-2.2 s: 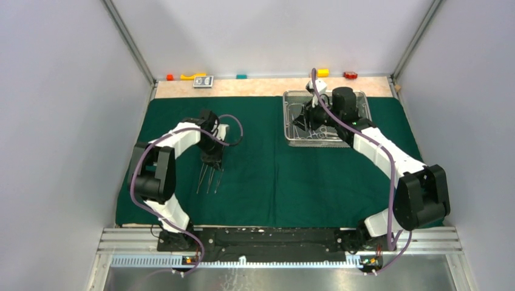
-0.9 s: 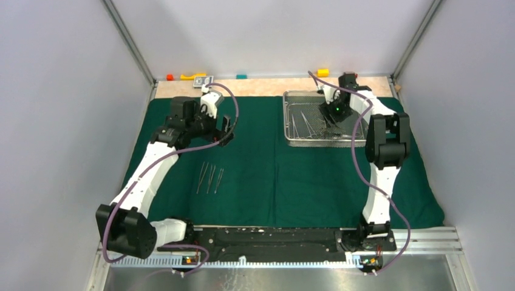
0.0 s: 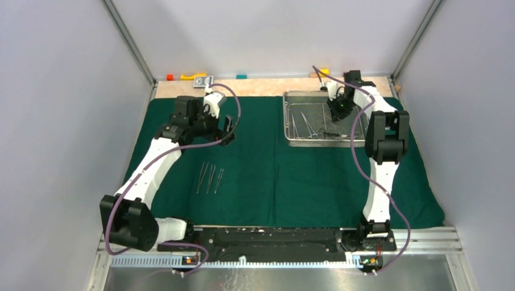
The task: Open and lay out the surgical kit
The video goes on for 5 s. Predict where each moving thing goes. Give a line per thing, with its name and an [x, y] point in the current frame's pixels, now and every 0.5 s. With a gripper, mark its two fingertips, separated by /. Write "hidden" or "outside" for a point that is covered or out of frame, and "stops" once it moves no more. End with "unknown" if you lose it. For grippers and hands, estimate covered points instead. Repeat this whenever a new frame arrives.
steel tweezers: [334, 124] [332, 104] [292, 114] [273, 119] [272, 119] [270, 118] [260, 122] [260, 134] [259, 130] [262, 114] [266, 110]
robot's left gripper: [217, 128]/[235, 138] [222, 121]/[239, 130] [243, 112]/[257, 114] [254, 108]/[265, 106] [263, 104]/[266, 103] [266, 106]/[266, 106] [262, 115]/[262, 115] [262, 128]/[262, 128] [262, 120]/[262, 127] [256, 108]/[266, 115] [262, 110]/[271, 111]
robot's right gripper: [332, 121]/[332, 121] [328, 104]/[328, 104] [279, 107]/[279, 107] [267, 111]/[267, 111] [266, 113]/[266, 113] [263, 118]/[266, 116] [261, 147]/[267, 131] [261, 149]/[262, 141] [260, 144]/[260, 144] [263, 129]/[263, 129] [267, 126]/[267, 126]

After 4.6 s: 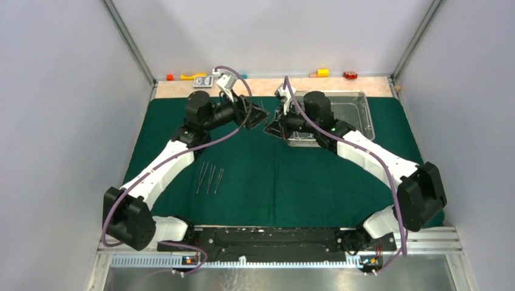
steel tweezers: [263, 112] [266, 110] [266, 109] [266, 110] [263, 116] [242, 156] [230, 174] [228, 177] stops
robot's left gripper: [258, 107]/[269, 113] [264, 111]/[272, 113] [268, 114]/[271, 114] [267, 113]/[269, 114] [264, 114]/[265, 115] [243, 157]/[245, 157] [230, 173]/[231, 173] stops
robot's right gripper: [264, 128]/[264, 128] [267, 125]/[267, 125] [267, 125]/[267, 125] [266, 127]/[267, 125] [264, 131]/[270, 126] [281, 131]/[288, 123] [295, 132]/[303, 125] stops

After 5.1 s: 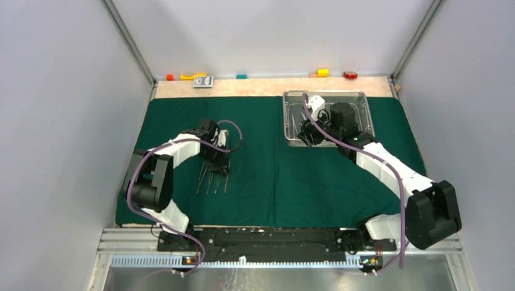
robot's left gripper: [227, 176]/[230, 176] [226, 176]/[231, 175] [221, 167]/[231, 166] [210, 137]/[229, 141] [198, 112]/[221, 122] [204, 110]/[226, 120] [214, 114]/[233, 127] stops
robot's right gripper: [298, 134]/[306, 127] [298, 134]/[306, 127] [298, 134]/[306, 127] [300, 132]/[310, 123] [311, 119]/[323, 112] [322, 110]/[340, 103] [322, 115]/[331, 112] [323, 126]/[329, 124] [326, 124]/[328, 124] [327, 122]/[327, 122] [328, 117]/[328, 117]

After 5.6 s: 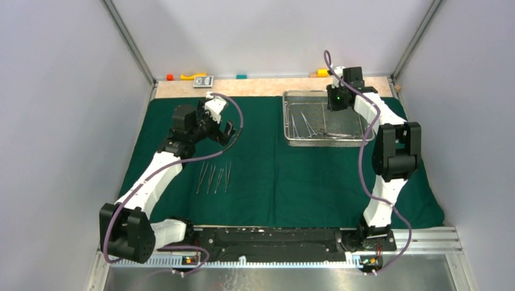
robot's left gripper: [217, 117]/[235, 131] [218, 118]/[236, 131] [218, 118]/[236, 131] [218, 117]/[235, 131] [218, 117]/[235, 131] [219, 117]/[237, 131] [232, 115]/[247, 128] [239, 112]/[254, 124] [235, 113]/[251, 126] stops
robot's right gripper: [327, 107]/[330, 107] [302, 115]/[311, 111] [299, 115]/[305, 111] [299, 113]/[302, 112] [304, 112]/[304, 112] [305, 99]/[305, 99] [306, 92]/[306, 92] [304, 95]/[308, 93] [301, 108]/[310, 104] [300, 110]/[309, 107] [303, 108]/[306, 107]

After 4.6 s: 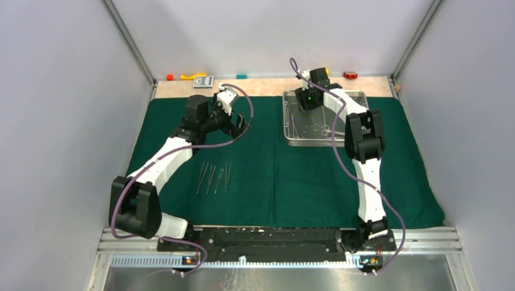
robot's left gripper: [235, 113]/[250, 127] [234, 113]/[250, 126] [234, 113]/[250, 126] [234, 113]/[250, 127] [237, 113]/[253, 126] [264, 105]/[277, 116] [262, 115]/[275, 125] [259, 116]/[272, 128] [258, 116]/[271, 129] [258, 115]/[272, 128] [266, 108]/[279, 119]
robot's right gripper: [301, 110]/[309, 107] [304, 107]/[306, 107] [308, 106]/[308, 106] [308, 101]/[308, 101] [308, 100]/[308, 100] [309, 93]/[309, 93] [301, 107]/[309, 104] [301, 114]/[307, 111] [305, 111]/[306, 111] [304, 108]/[305, 108] [306, 97]/[306, 97]

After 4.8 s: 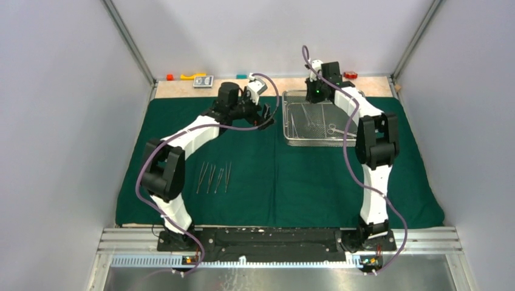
ring-handled steel forceps: [310, 119] [309, 121] [308, 123] [307, 123] [304, 123] [299, 125] [299, 125] [301, 125] [305, 123] stops
robot's left gripper: [262, 110]/[276, 122] [271, 107]/[284, 116] [267, 113]/[280, 123] [267, 113]/[279, 124] [270, 108]/[282, 118] [280, 107]/[292, 114] [267, 113]/[281, 123] [257, 118]/[272, 128] [251, 114]/[266, 125] [252, 114]/[266, 126] [260, 113]/[273, 122]
robot's right gripper: [305, 99]/[305, 99] [304, 101]/[308, 100] [300, 112]/[305, 110] [304, 111]/[304, 111] [305, 103]/[305, 103] [305, 100]/[307, 99] [295, 113]/[301, 111] [288, 122]/[293, 120] [290, 120]/[292, 119] [293, 118]/[293, 118] [298, 103]/[298, 103]

